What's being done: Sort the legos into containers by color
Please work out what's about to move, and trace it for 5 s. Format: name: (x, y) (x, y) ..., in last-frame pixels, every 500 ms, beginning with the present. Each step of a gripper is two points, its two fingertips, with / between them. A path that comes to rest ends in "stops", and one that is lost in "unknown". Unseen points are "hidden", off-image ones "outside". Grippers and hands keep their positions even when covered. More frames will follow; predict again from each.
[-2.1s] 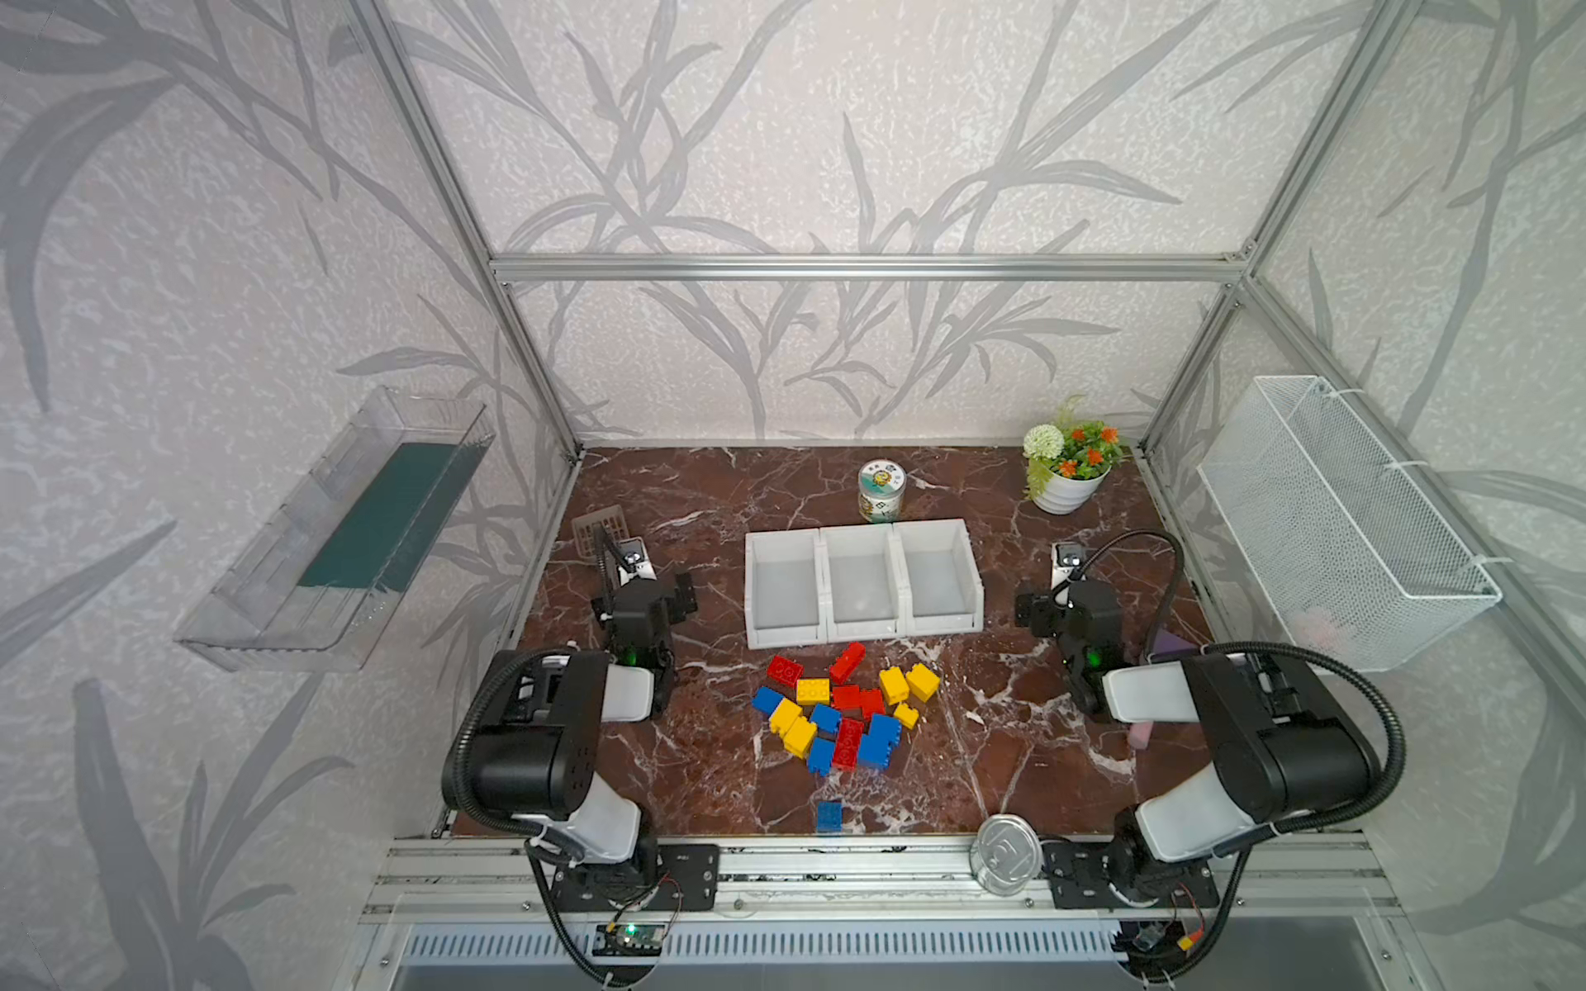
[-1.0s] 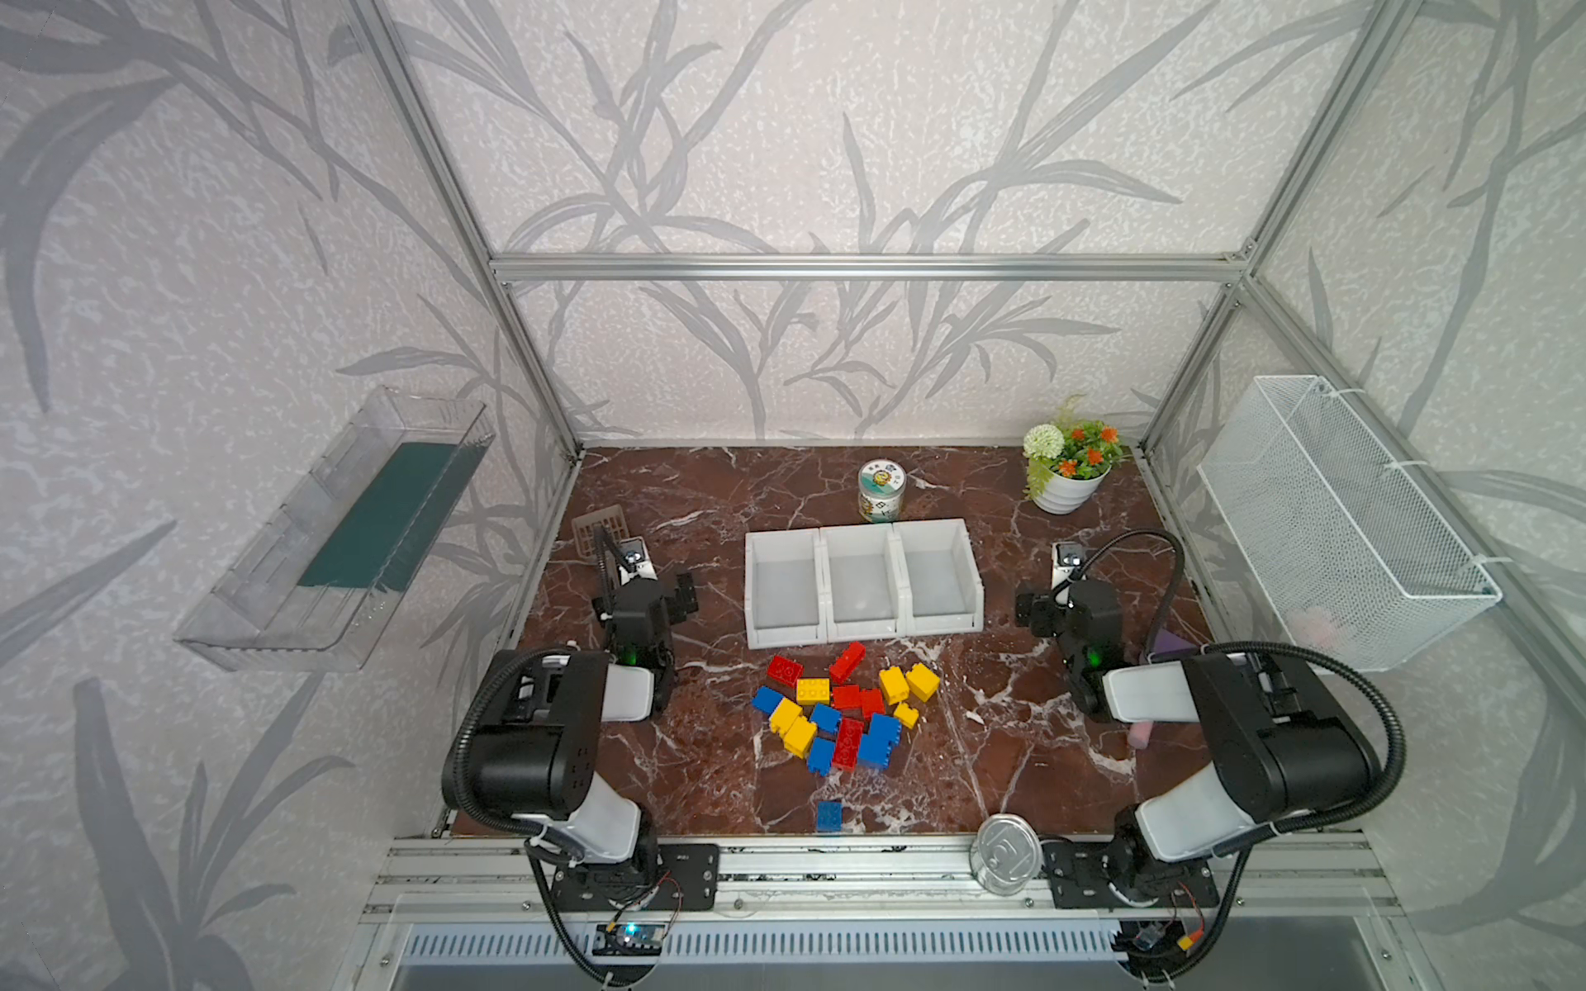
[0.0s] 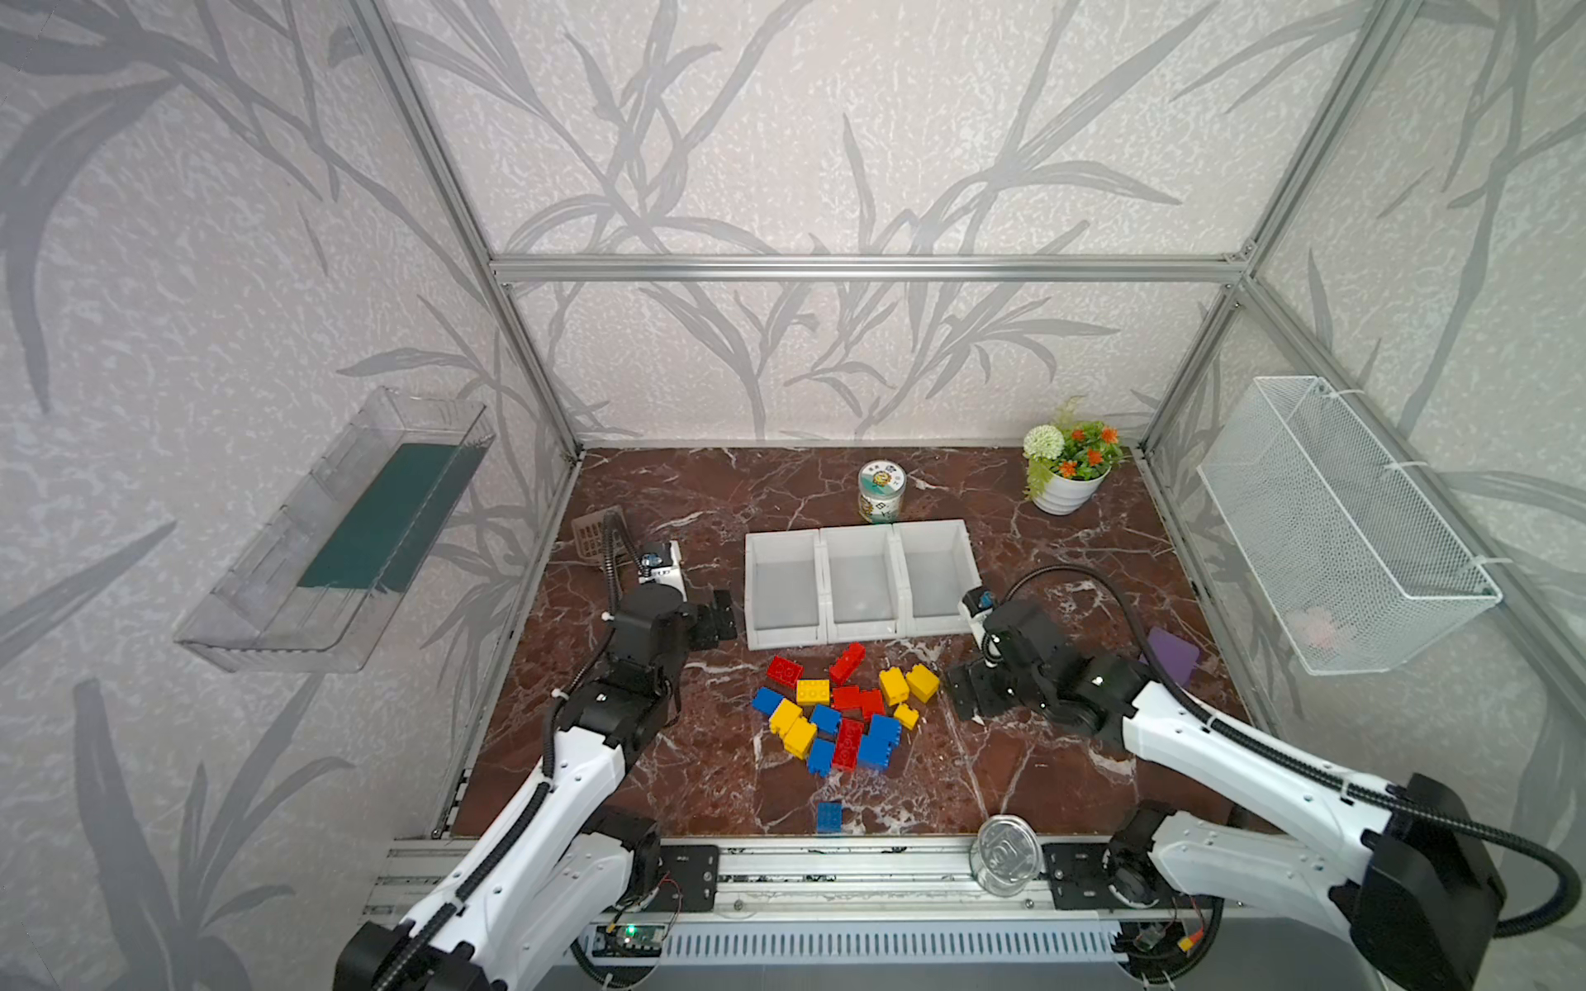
yellow lego brick: (922, 681) (922, 681) hidden hidden (934, 652) (952, 587) (952, 605) stops
robot's left gripper: (663, 591)/(727, 584) (668, 609)/(730, 599) (666, 616)/(727, 605) (667, 617)/(728, 605) (669, 620)/(730, 608) (672, 620)/(732, 607) (676, 619)/(736, 608) (697, 628)/(755, 624) (751, 654)/(802, 665) stops
robot's right gripper: (944, 679)/(999, 656) (919, 704)/(958, 686) (918, 691)/(943, 680) (918, 686)/(937, 679) (937, 673)/(957, 666) (943, 591)/(962, 587) (927, 586)/(967, 578) (949, 607)/(991, 600) (958, 662)/(998, 656) (968, 669)/(1010, 666) (974, 676)/(1016, 674)

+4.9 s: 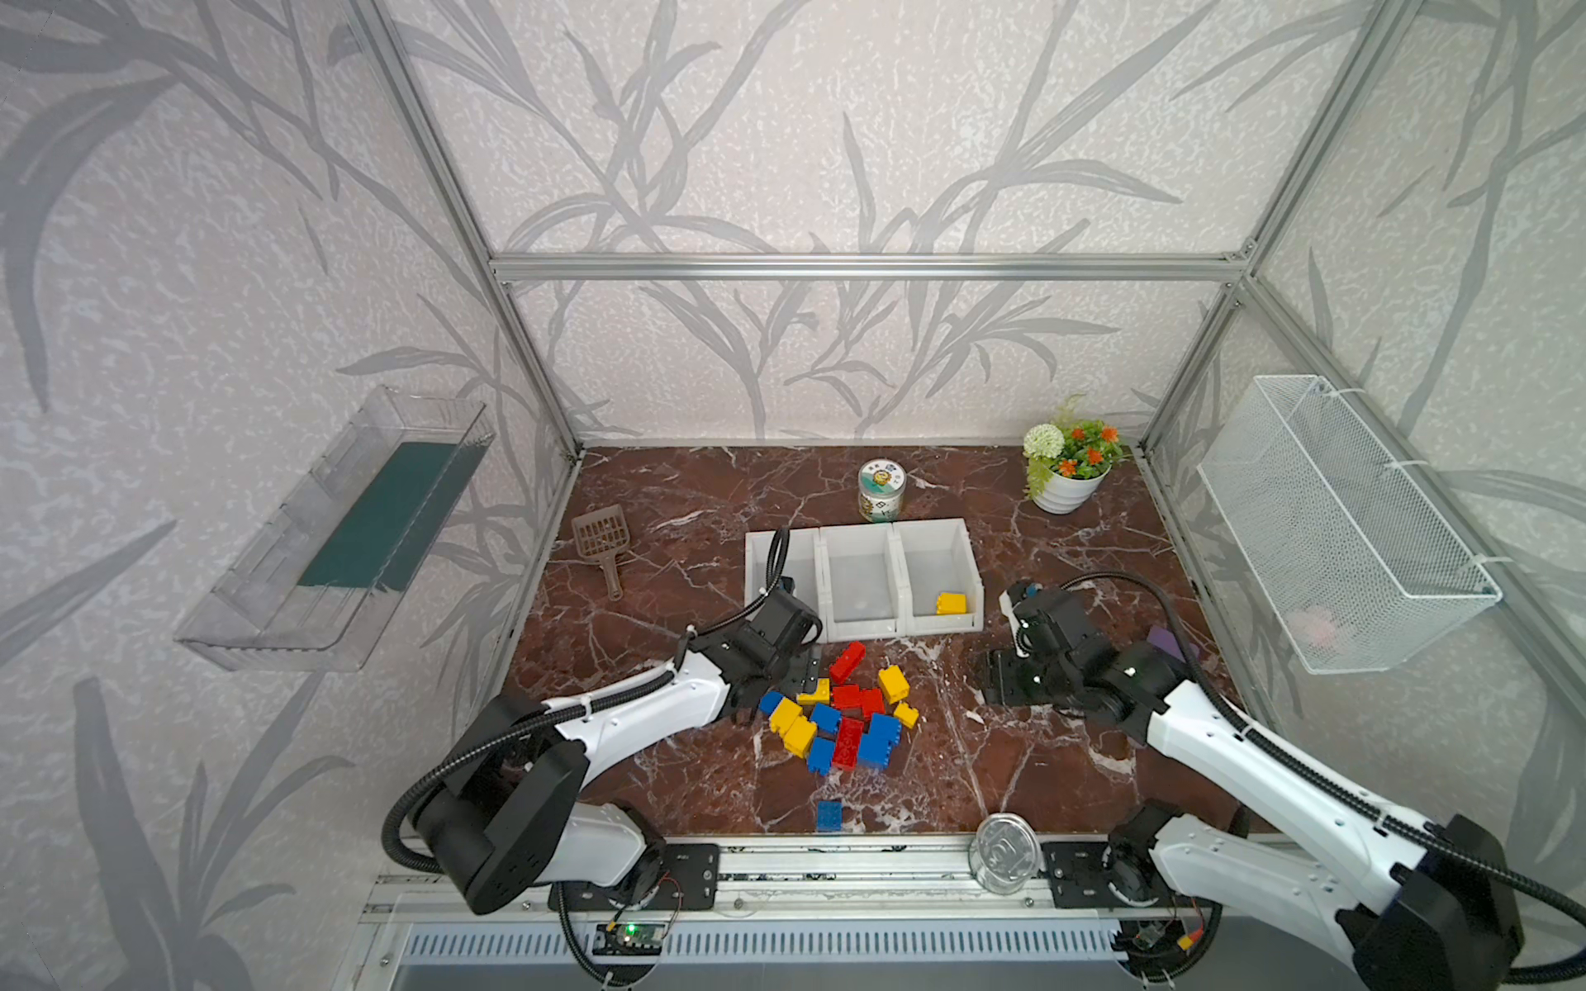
robot's left gripper: (757, 651)/(809, 660) (760, 660)/(805, 668) (769, 662)/(803, 668) (776, 666)/(803, 670) (790, 625)/(817, 630) (768, 601)/(806, 604) (760, 589)/(806, 592) (744, 602)/(792, 605) (726, 620)/(775, 620) stops
robot's right gripper: (974, 675)/(1016, 673) (975, 679)/(1017, 678) (977, 685)/(1020, 684) (979, 685)/(1021, 685) (981, 685)/(1023, 685) (987, 685)/(1030, 686) (985, 692)/(1029, 691) (965, 715)/(1007, 705) (911, 755)/(945, 725) (853, 765)/(878, 725) (845, 771)/(859, 739)

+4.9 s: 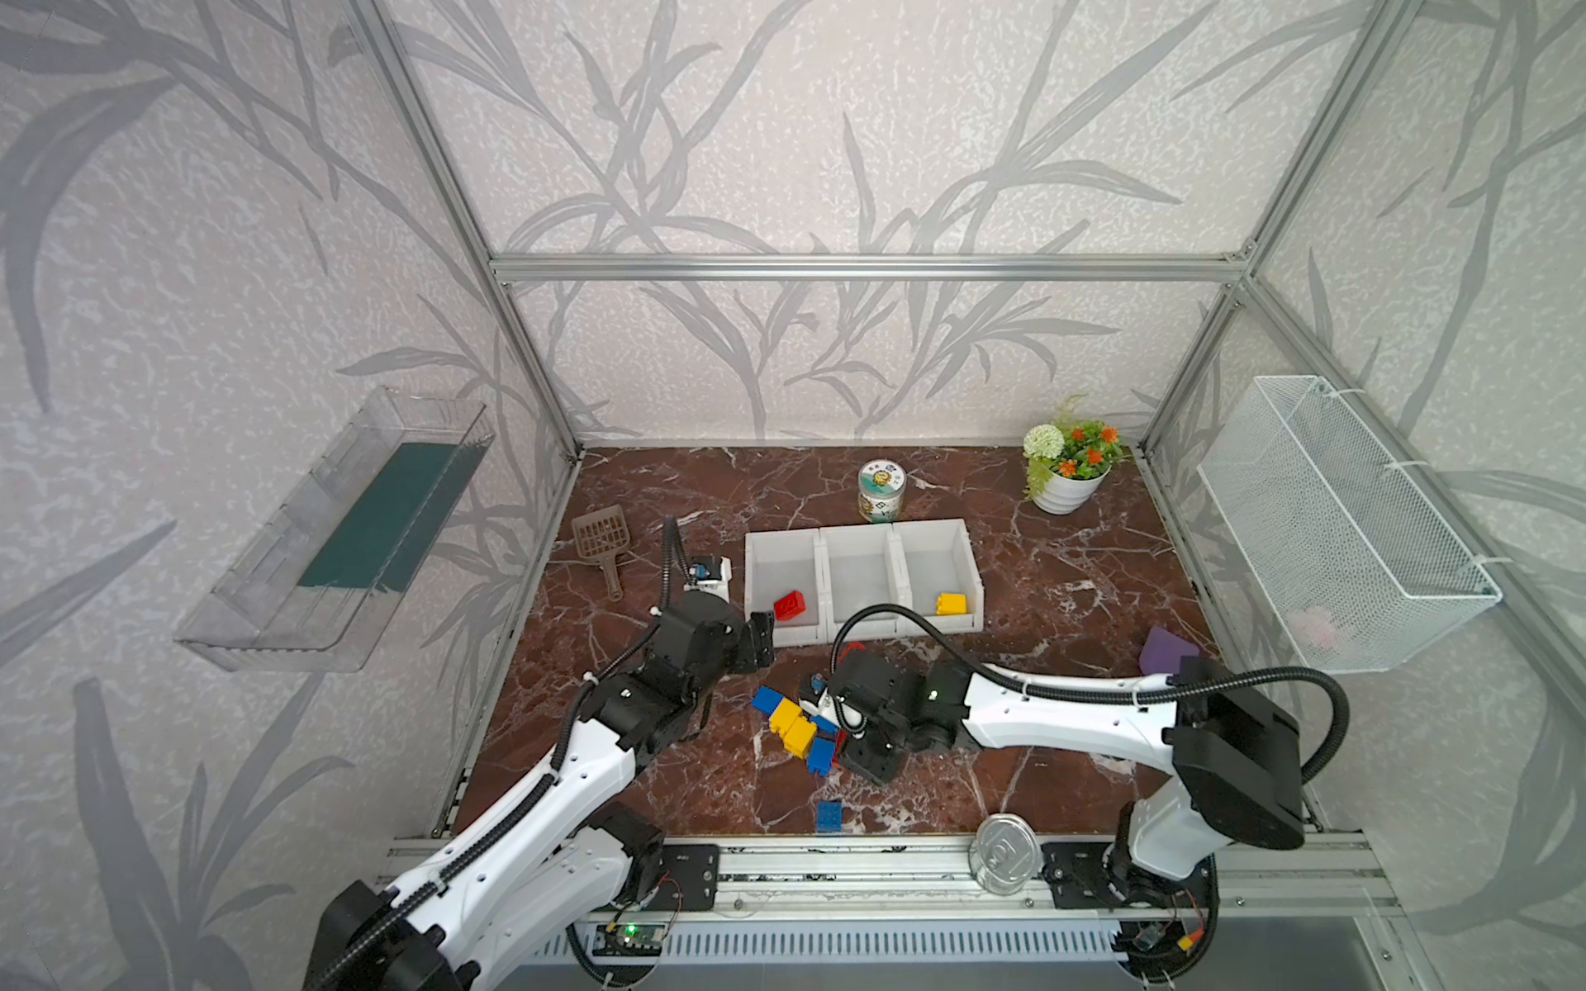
robot's left gripper: (723, 617)/(771, 616) (722, 620)/(771, 619) (722, 620)/(770, 618) (721, 624)/(769, 622) (719, 625)/(768, 623) (712, 639)/(760, 634) (722, 657)/(769, 653) (741, 679)/(785, 682) (761, 698)/(801, 707) (777, 701)/(803, 708) (780, 700)/(798, 705)
robot's right gripper: (843, 769)/(859, 735) (847, 768)/(859, 740) (853, 762)/(869, 728) (861, 767)/(872, 742) (865, 741)/(874, 720) (864, 577)/(879, 564) (861, 579)/(894, 558) (919, 626)/(957, 608) (955, 661)/(996, 650) stops

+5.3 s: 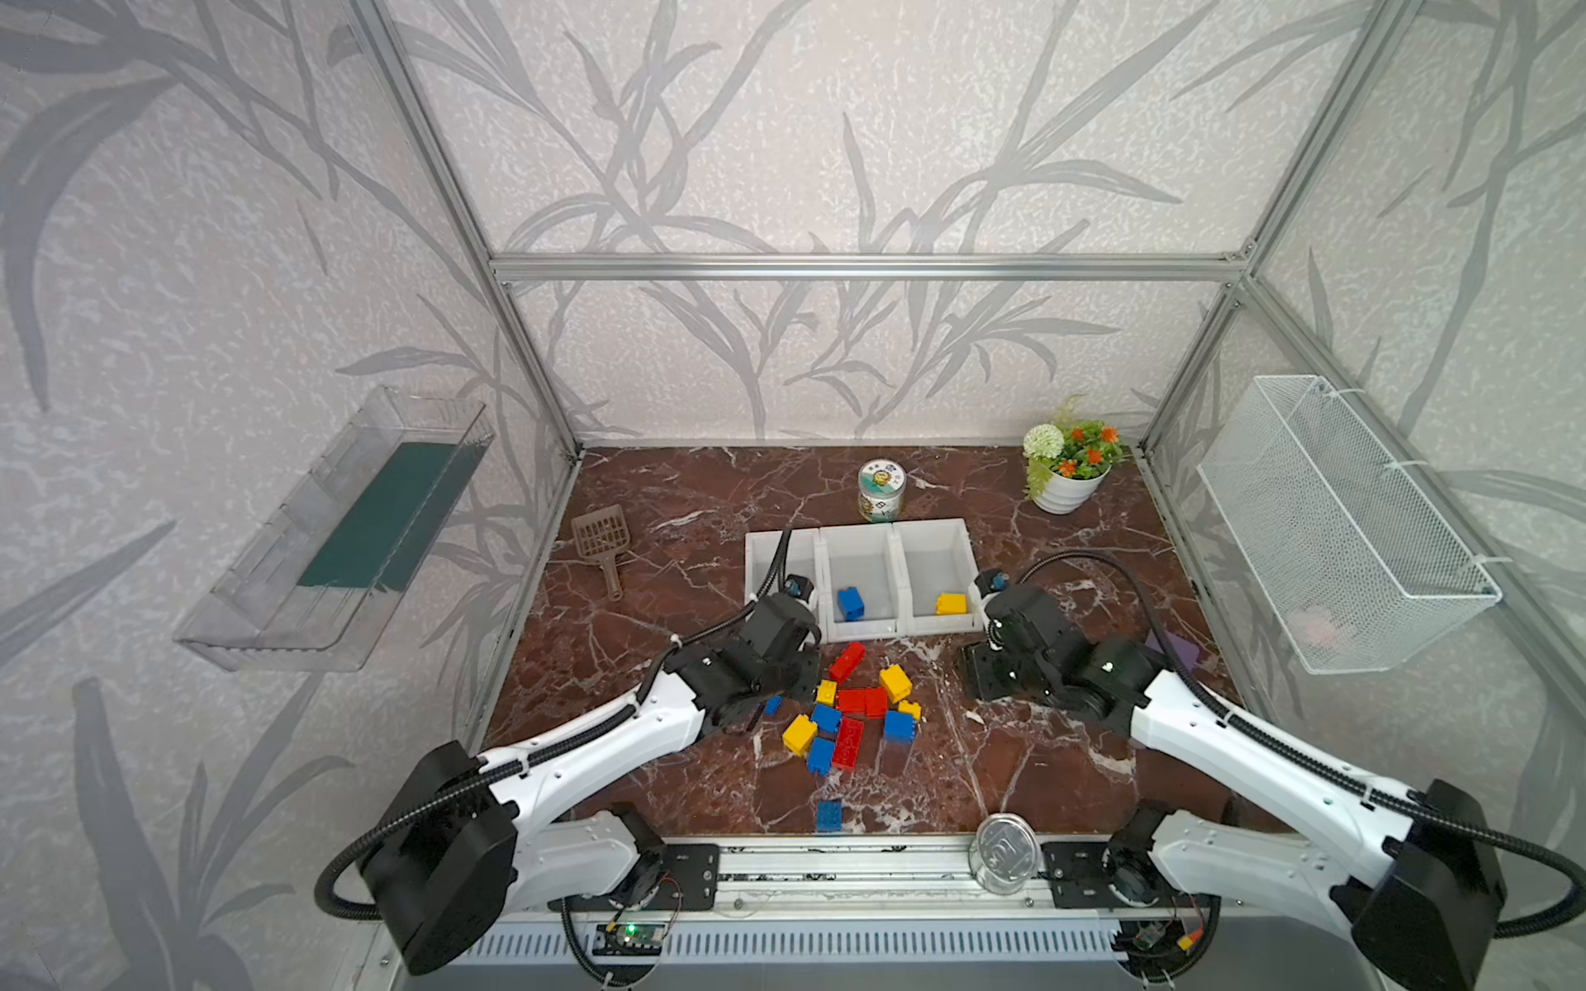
robot's left gripper: (803, 656)/(821, 661) (893, 576)/(909, 583) (939, 546)/(960, 556) (926, 546)/(959, 561) (853, 565)/(893, 578) (757, 608)/(802, 615) (713, 639)/(760, 640) (718, 657)/(764, 658) stops
robot's right gripper: (953, 662)/(994, 652) (985, 662)/(1028, 656) (996, 670)/(1039, 664) (998, 676)/(1041, 669) (967, 705)/(1004, 694) (932, 708)/(972, 695) (844, 659)/(887, 646) (832, 646)/(876, 644) (834, 648)/(877, 650) (854, 666)/(877, 667) (867, 676)/(882, 677)

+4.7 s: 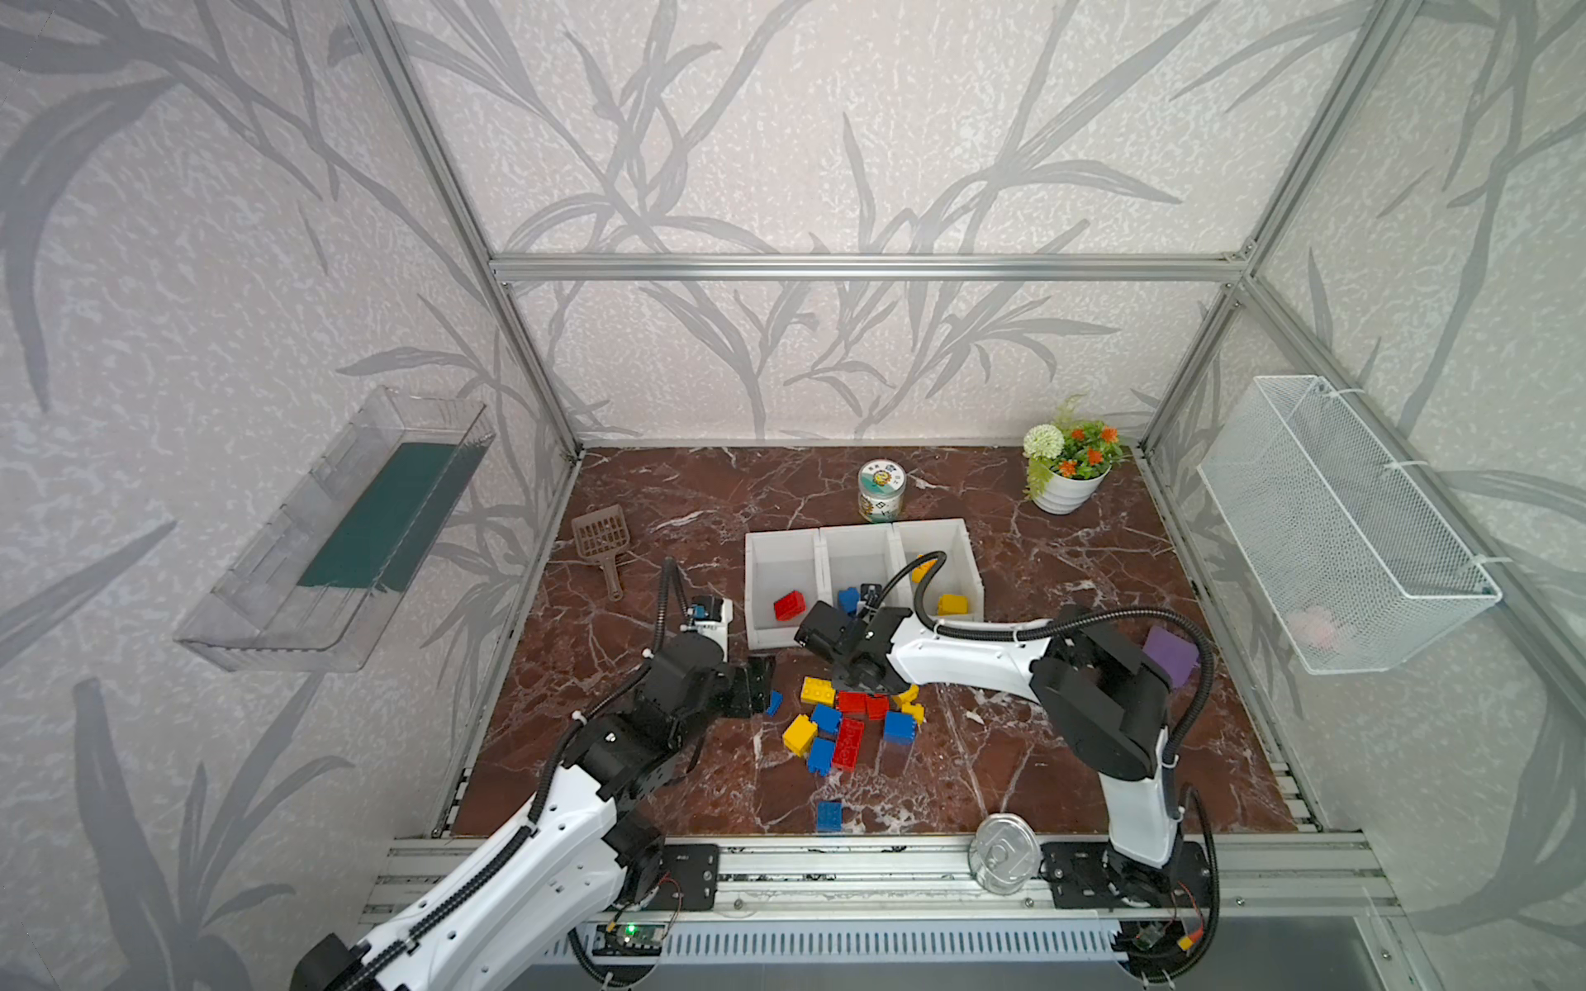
robot's left gripper: (729, 658)/(773, 660) (720, 656)/(766, 656) (717, 655)/(762, 654) (716, 663)/(760, 661) (714, 673)/(759, 669) (728, 695)/(772, 693) (737, 700)/(782, 704) (747, 698)/(788, 705) (758, 698)/(782, 704) (771, 678)/(795, 683) (850, 593)/(873, 601)
robot's right gripper: (859, 668)/(875, 669) (862, 684)/(878, 684) (777, 596)/(793, 592) (774, 581)/(804, 574) (803, 590)/(841, 580) (905, 643)/(948, 638) (922, 647)/(966, 646) (933, 651)/(976, 654) (938, 652)/(981, 656) (942, 652)/(986, 656) (972, 655)/(1016, 660)

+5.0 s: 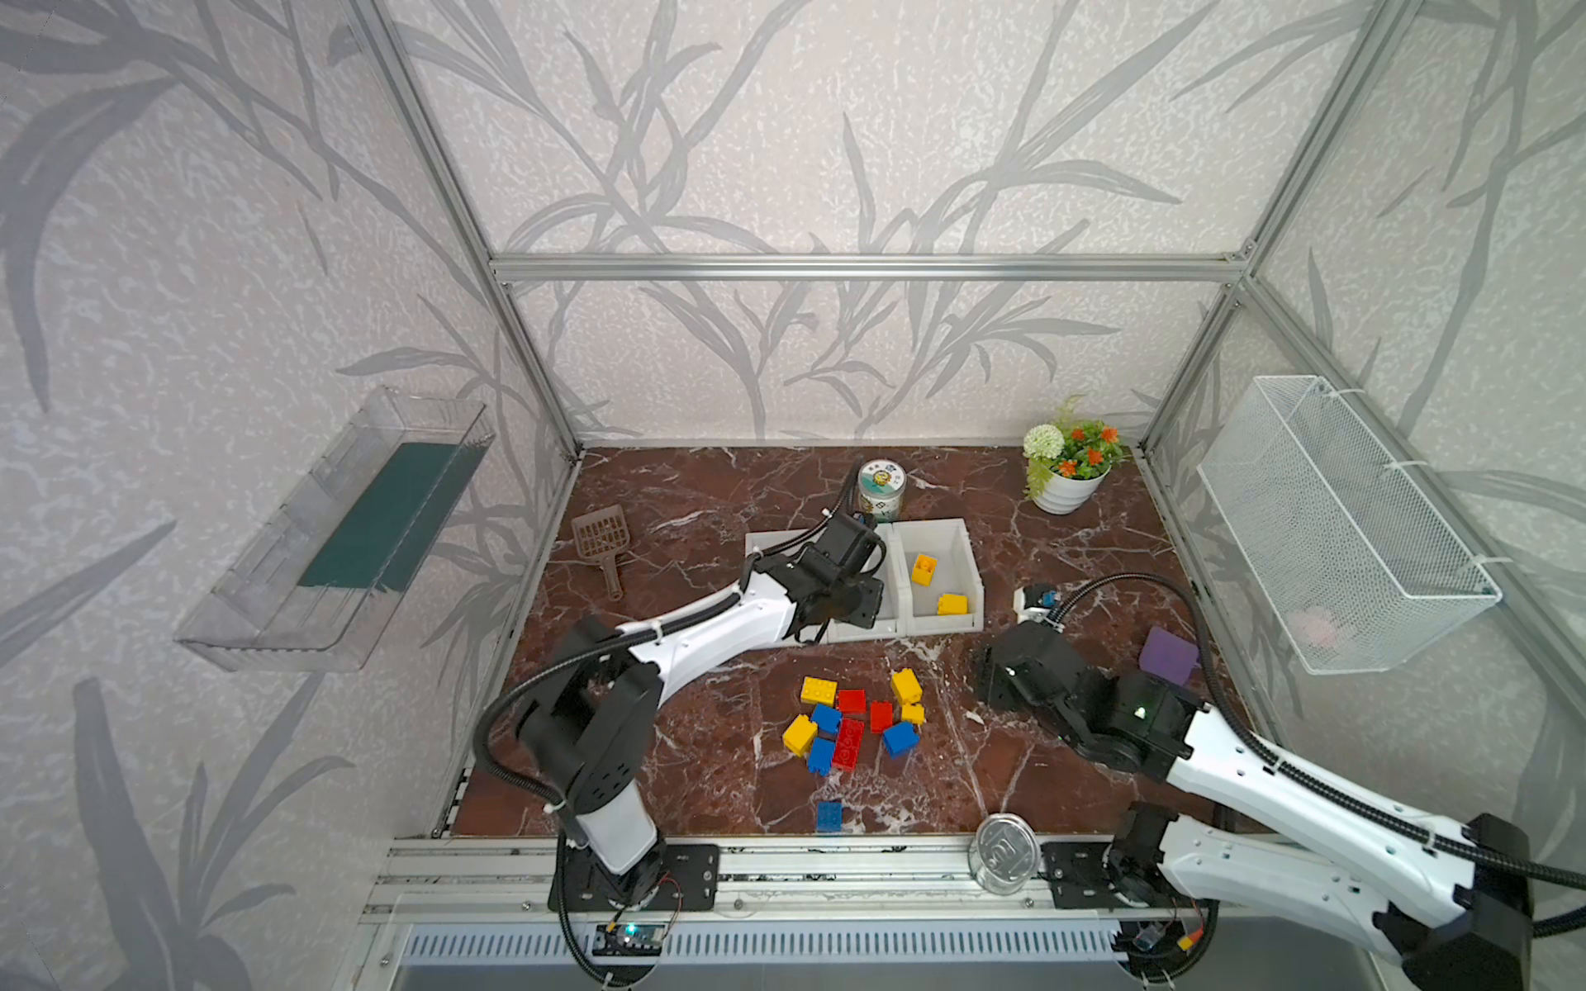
yellow lego brick: (907, 686) (907, 686) (907, 686) (907, 686) hidden hidden hidden hidden hidden hidden (924, 595)
robot's left gripper: (853, 593)/(876, 600) (857, 590)/(889, 601) (853, 585)/(888, 596) (810, 612)/(848, 622) (770, 635)/(811, 642) (752, 648)/(794, 652) (749, 651)/(791, 655) (747, 650)/(788, 653) (741, 656)/(783, 658) (738, 659)/(780, 661) (754, 678)/(794, 685)
robot's right gripper: (973, 656)/(1017, 662) (972, 659)/(1016, 665) (952, 665)/(994, 667) (913, 678)/(953, 675) (888, 689)/(922, 683) (895, 690)/(915, 686) (921, 629)/(941, 625) (936, 568)/(956, 566) (921, 573)/(952, 571) (923, 574)/(960, 572) (944, 593)/(983, 593)

